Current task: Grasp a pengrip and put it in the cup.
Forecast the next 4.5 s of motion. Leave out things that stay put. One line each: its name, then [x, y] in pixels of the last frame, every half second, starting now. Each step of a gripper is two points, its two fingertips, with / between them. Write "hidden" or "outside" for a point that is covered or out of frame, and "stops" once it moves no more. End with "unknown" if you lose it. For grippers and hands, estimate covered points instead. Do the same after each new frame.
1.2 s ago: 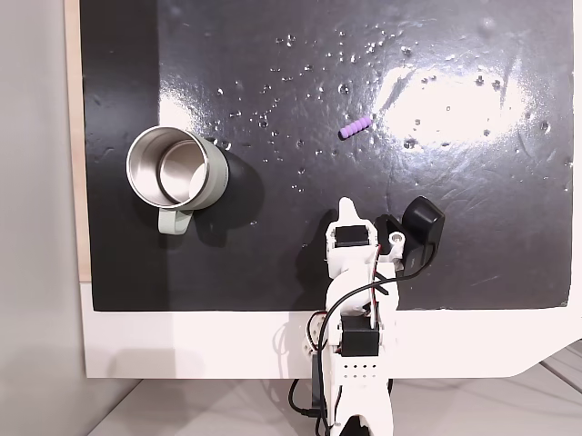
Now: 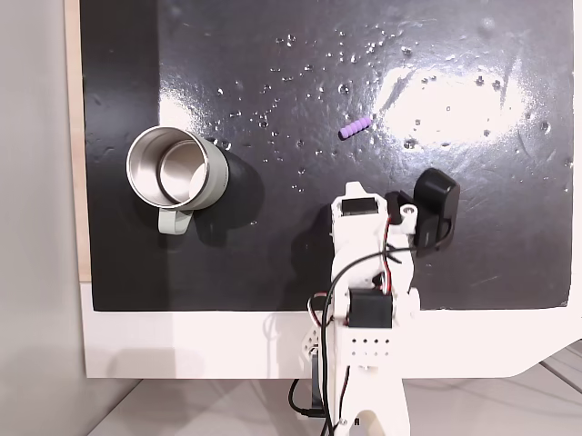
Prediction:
gripper: [358, 184]/[358, 183] [358, 159]/[358, 159] [360, 130]/[358, 122] [373, 127]/[369, 105] [362, 131]/[356, 110] [357, 133]/[357, 132] [343, 137]/[342, 136] [248, 147]/[248, 146] [176, 179]/[175, 178] [160, 177]/[159, 176]

